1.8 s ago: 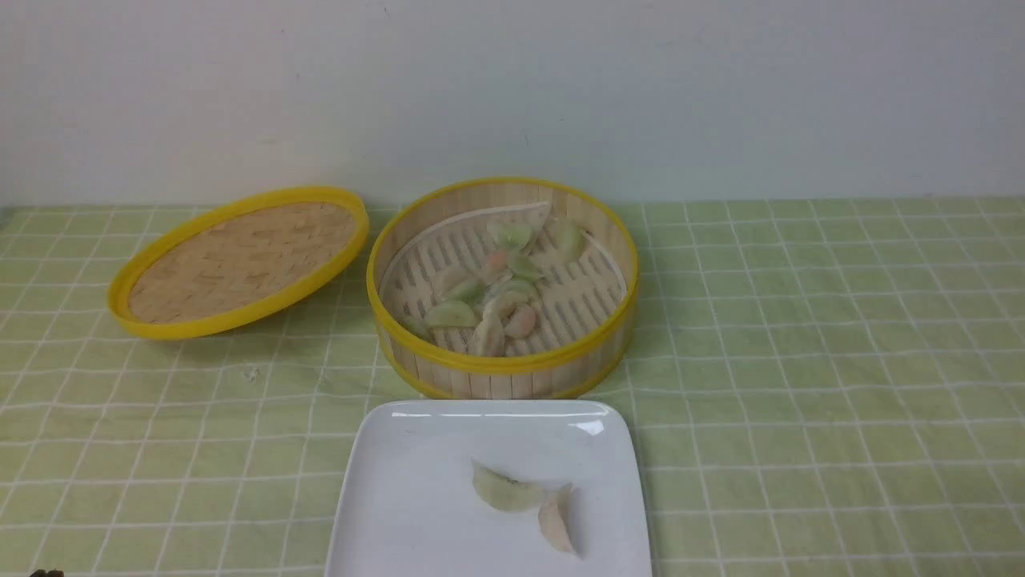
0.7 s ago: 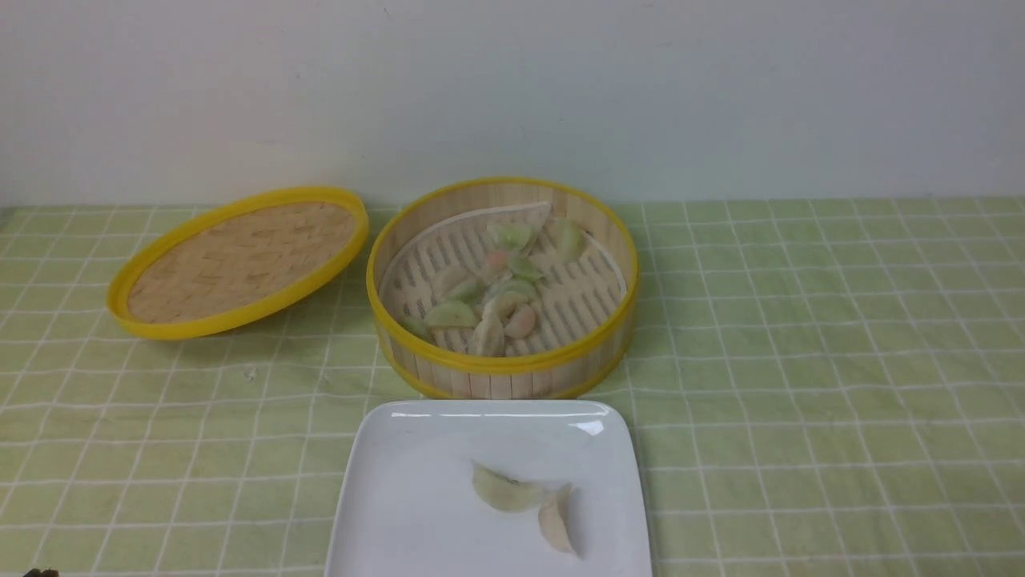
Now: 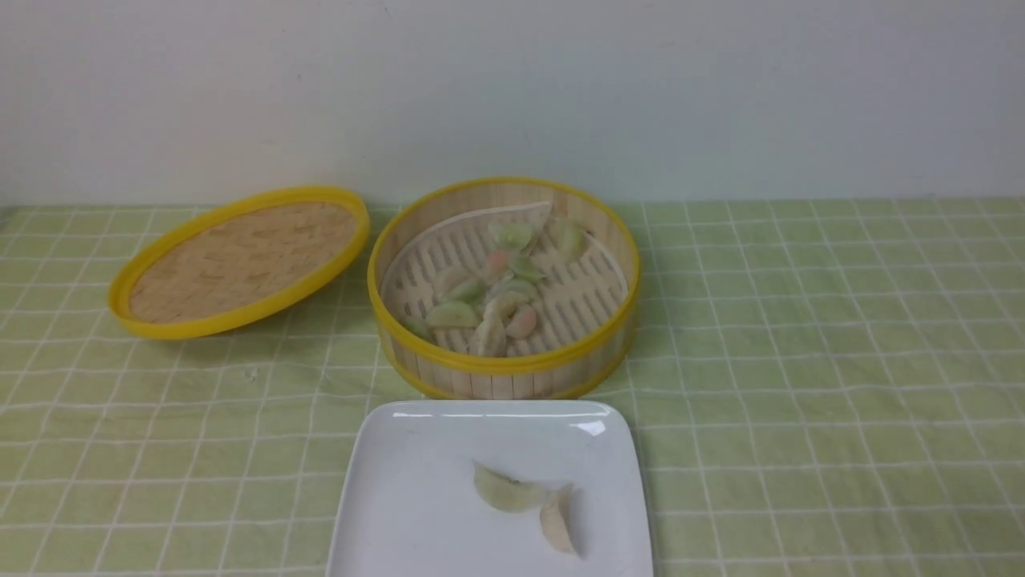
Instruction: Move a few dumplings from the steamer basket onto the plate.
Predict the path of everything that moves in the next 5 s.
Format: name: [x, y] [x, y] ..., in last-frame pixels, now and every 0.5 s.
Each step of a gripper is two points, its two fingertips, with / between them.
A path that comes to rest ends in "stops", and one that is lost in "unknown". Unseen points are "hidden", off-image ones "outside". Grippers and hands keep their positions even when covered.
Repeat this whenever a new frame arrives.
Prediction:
pale green dumpling: [452, 314] [452, 314] [452, 314] [452, 314] [452, 314] [453, 312] [455, 309] [447, 307] [434, 436] [437, 544] [437, 548]
robot's left gripper: outside outside [139, 298]/[139, 298] [373, 263]/[373, 263] [435, 283]/[450, 291] [457, 301]/[485, 319] [454, 293]/[467, 301] [460, 218]/[476, 225] [431, 522]/[447, 534] [432, 520]/[465, 544] [369, 427]/[369, 427]
robot's right gripper: outside outside outside [985, 373]/[985, 373] [978, 399]/[978, 399] [972, 398]/[972, 398] [971, 398]/[971, 398] [965, 395]/[965, 395] [959, 393]/[959, 393] [896, 324]/[896, 324] [637, 194]/[650, 192]

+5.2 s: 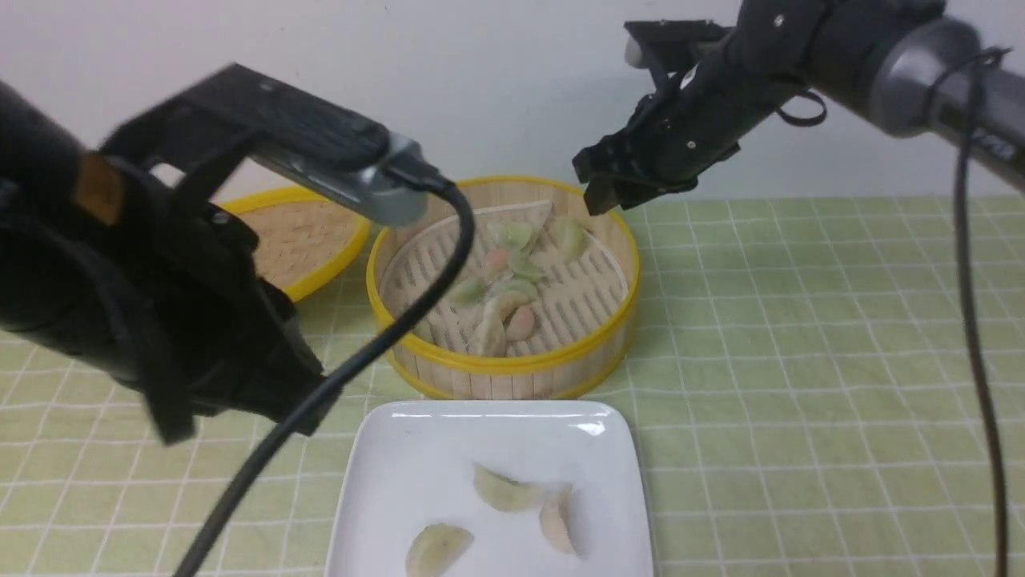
pale green dumpling: [569, 240] [569, 240] [569, 240] [572, 244] [576, 246] [584, 230] [599, 188] [599, 267] [595, 375] [589, 448] [580, 465]
robot's left gripper: [310, 385]/[310, 385] [88, 311]/[88, 311] [69, 315]/[69, 315] [67, 313]/[67, 313] [65, 312]/[65, 312] [65, 312]/[65, 312] [61, 310]/[61, 310] [63, 311]/[63, 311] [73, 334]/[73, 334] [83, 361]/[83, 361] [105, 345]/[105, 345]
robot's right gripper: [589, 205]/[616, 201] [540, 244]/[574, 237] [555, 245]/[576, 238] [580, 239]/[585, 237] [583, 216]/[585, 215] [551, 250]/[585, 238] [581, 213]/[599, 205] [592, 85]/[615, 79] [603, 466]/[624, 454] [563, 445]/[605, 427] [725, 306]/[728, 305]

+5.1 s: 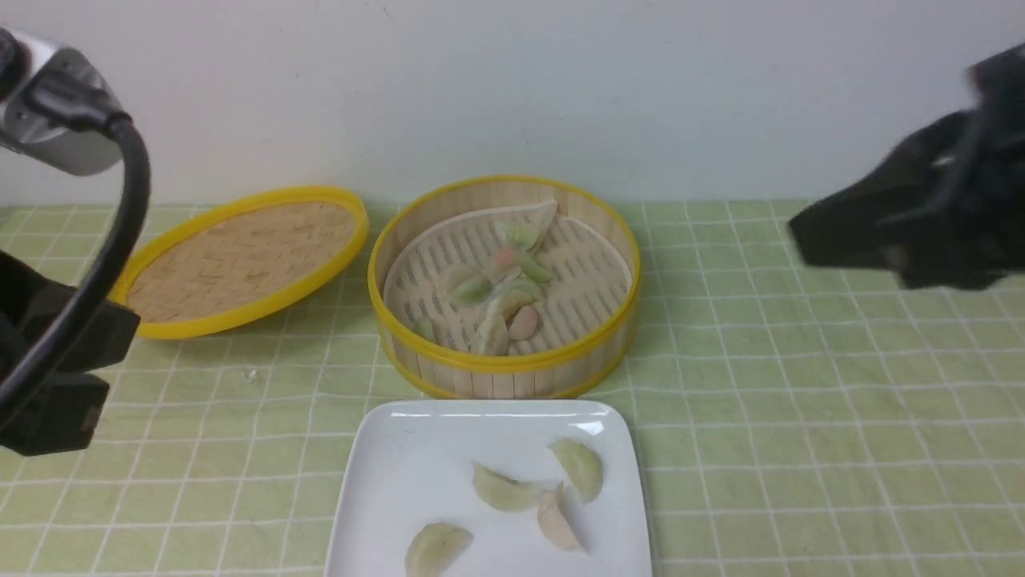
robot's left gripper: [120, 332]/[120, 332] [148, 277]/[148, 277] [102, 239]/[102, 239] outside outside [1, 430]/[1, 430] outside stops
robot's right gripper: [811, 238]/[812, 237] outside outside outside outside outside outside outside outside outside outside

